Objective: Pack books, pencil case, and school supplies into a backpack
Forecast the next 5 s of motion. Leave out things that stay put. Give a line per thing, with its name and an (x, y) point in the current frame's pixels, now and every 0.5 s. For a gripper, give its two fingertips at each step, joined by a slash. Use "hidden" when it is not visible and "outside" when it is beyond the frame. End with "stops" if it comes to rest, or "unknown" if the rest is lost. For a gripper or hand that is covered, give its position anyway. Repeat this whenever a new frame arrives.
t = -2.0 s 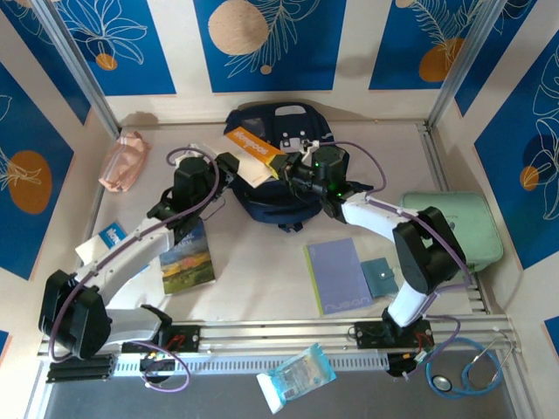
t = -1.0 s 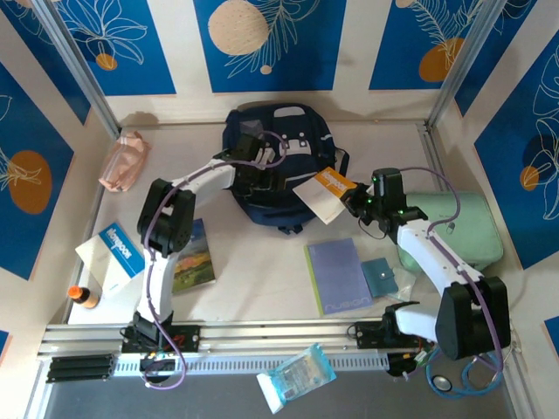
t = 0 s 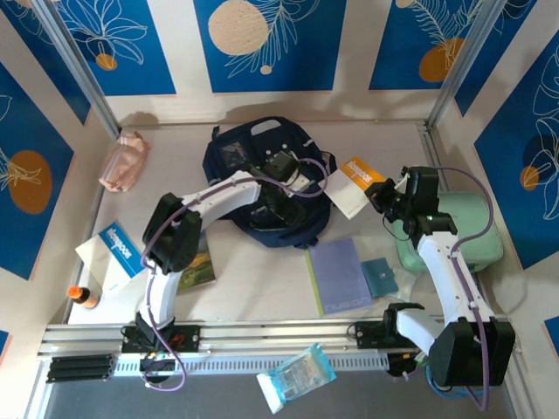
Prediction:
navy blue backpack: (267, 182) (267, 182) (268, 181) (270, 180) (270, 179) (272, 182) (275, 184) (276, 185) (275, 185) (262, 183) (249, 181)
orange and white notebook: (353, 188) (353, 191) (357, 190) (363, 189) (361, 196) (331, 188) (302, 179) (280, 176) (271, 178) hidden hidden
left gripper: (300, 215)/(293, 221) (298, 212)/(293, 216) (293, 206)/(292, 207) (285, 183)/(284, 185) (284, 180)/(282, 182) (280, 173)/(278, 175) (276, 166)/(274, 168) (272, 161)/(270, 162) (269, 159)/(267, 161) (273, 176)/(271, 182) (277, 193)/(275, 204)
right gripper: (366, 190)/(368, 194) (366, 194)/(367, 197) (369, 195)/(371, 199) (376, 199)/(378, 202) (369, 202)/(371, 206) (341, 193)/(343, 197) (313, 184)/(315, 188) (292, 179)/(296, 187) (283, 179)/(293, 200) (297, 202)/(311, 222) (311, 225)/(329, 244)

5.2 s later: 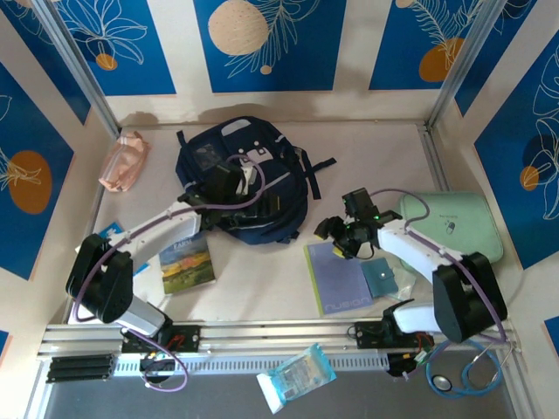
purple notebook with green spine: (338, 276) (337, 273) (335, 262) (335, 262) (335, 262) (333, 261) (336, 257) (335, 254) (316, 226) (289, 171) (280, 150)
left gripper: (279, 200)/(276, 212) (295, 212)/(291, 224) (327, 238)/(321, 250) (325, 244)/(314, 253) (326, 247)/(310, 254) (322, 244)/(308, 253) (326, 238)/(318, 244) (323, 233)/(320, 238) (300, 212)/(297, 217) (271, 170)/(270, 175) (263, 155)/(261, 160)
right gripper: (316, 235)/(336, 252) (315, 235)/(333, 251) (325, 223)/(341, 237) (340, 245)/(360, 259) (341, 250)/(359, 265) (341, 249)/(359, 264) (341, 248)/(358, 264) (340, 245)/(358, 262) (336, 230)/(353, 248) (320, 198)/(330, 218) (296, 173)/(298, 193)

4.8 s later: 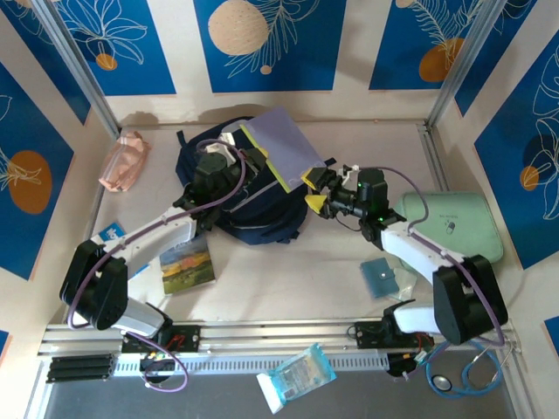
navy blue backpack: (244, 180) (244, 180) (244, 180) (244, 180) (244, 180) (244, 180) (244, 180) (246, 181) (253, 186) (262, 190) (273, 194)
purple notebook with green spine: (282, 149) (277, 153) (279, 159) (289, 169) (320, 173) (341, 181) (345, 183) (348, 184) (351, 183) (323, 190) (290, 189)
left gripper: (265, 155)/(263, 160) (261, 156)/(259, 162) (259, 161)/(259, 168) (259, 170)/(261, 181) (275, 174)/(273, 188) (283, 196)/(275, 204) (282, 204)/(275, 210) (280, 198)/(276, 201) (275, 185)/(272, 186) (277, 179)/(275, 181) (280, 177)/(278, 179)
right gripper: (302, 177)/(306, 199) (290, 171)/(292, 188) (290, 174)/(294, 186) (303, 182)/(305, 189) (331, 185)/(333, 190) (348, 193)/(350, 197) (352, 195)/(354, 199) (354, 196)/(357, 200) (358, 197)/(361, 201) (332, 204)/(335, 208) (301, 199)/(304, 203)

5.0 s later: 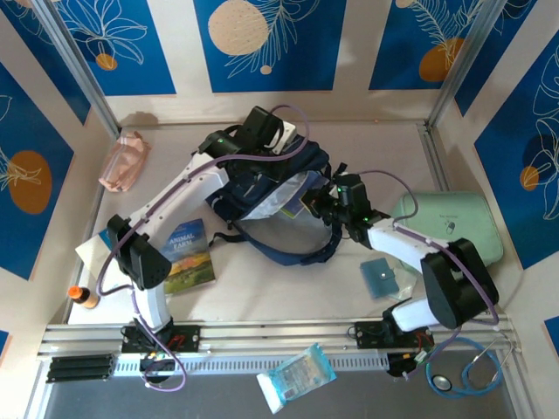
Animal Farm book: (185, 257) (185, 257) (185, 257) (185, 257) (185, 257) (185, 257) (185, 257) (207, 252) (214, 260) stops
left gripper: (280, 177)/(278, 179) (280, 175)/(277, 176) (279, 174)/(277, 175) (286, 186)/(283, 188) (307, 182)/(300, 194) (233, 198)/(228, 209) (210, 247)/(200, 261) (231, 247)/(219, 261) (231, 244)/(213, 258) (205, 254)/(191, 271) (207, 261)/(194, 278)
right gripper: (301, 199)/(304, 203) (290, 197)/(293, 205) (289, 192)/(291, 211) (316, 195)/(326, 217) (341, 190)/(355, 209) (288, 192)/(293, 203) (249, 191)/(248, 203) (245, 194)/(245, 205) (240, 216)/(239, 227) (224, 242)/(227, 255) (226, 245)/(230, 259)

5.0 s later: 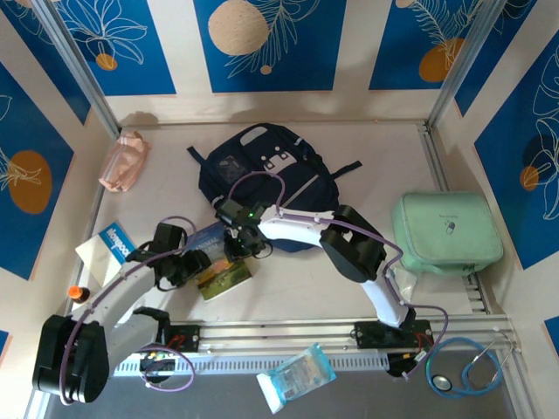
Animal Farm book: (214, 260) (219, 256) (209, 244) (196, 230) (190, 212) (216, 179) (235, 157) (239, 160) (249, 168) (289, 177) (338, 186)
left gripper: (207, 261)/(194, 278) (208, 258)/(199, 270) (202, 247)/(195, 257) (193, 235)/(188, 241) (191, 218)/(188, 222) (215, 186)/(212, 191) (231, 166)/(228, 171) (234, 166)/(230, 173) (239, 167)/(228, 183) (264, 181)/(253, 195) (294, 197)/(285, 208)
right gripper: (226, 245)/(230, 259) (229, 243)/(233, 257) (232, 234)/(234, 247) (234, 223)/(235, 235) (242, 210)/(244, 221) (267, 186)/(278, 204) (259, 173)/(265, 194) (254, 173)/(259, 189) (261, 179)/(264, 186) (297, 189)/(299, 193) (339, 199)/(342, 203)

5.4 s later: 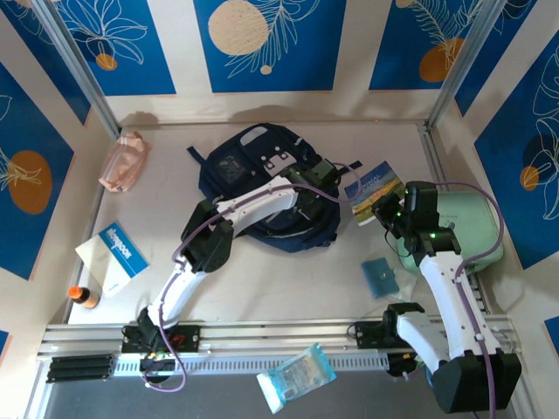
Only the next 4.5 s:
navy blue backpack: (270, 187) (270, 187) (272, 189) (273, 190) (277, 195) (281, 200) (281, 200) (280, 198) (278, 197) (271, 191)
Animal Farm book: (376, 193) (378, 195) (376, 195) (355, 191) (319, 190) (298, 192) hidden hidden hidden hidden
left gripper: (318, 210)/(310, 218) (314, 218)/(310, 222) (301, 196)/(298, 198) (293, 184)/(291, 186) (292, 183)/(290, 185) (292, 182)/(289, 183) (291, 182)/(289, 183) (291, 181)/(288, 183) (290, 184)/(287, 185) (293, 196)/(291, 197)
right gripper: (373, 207)/(376, 211) (373, 208)/(376, 213) (372, 208)/(374, 212) (357, 207)/(359, 211) (328, 205)/(331, 209) (304, 200)/(306, 205) (291, 195)/(294, 202) (289, 192)/(293, 209) (307, 190)/(309, 208) (333, 188)/(348, 208)

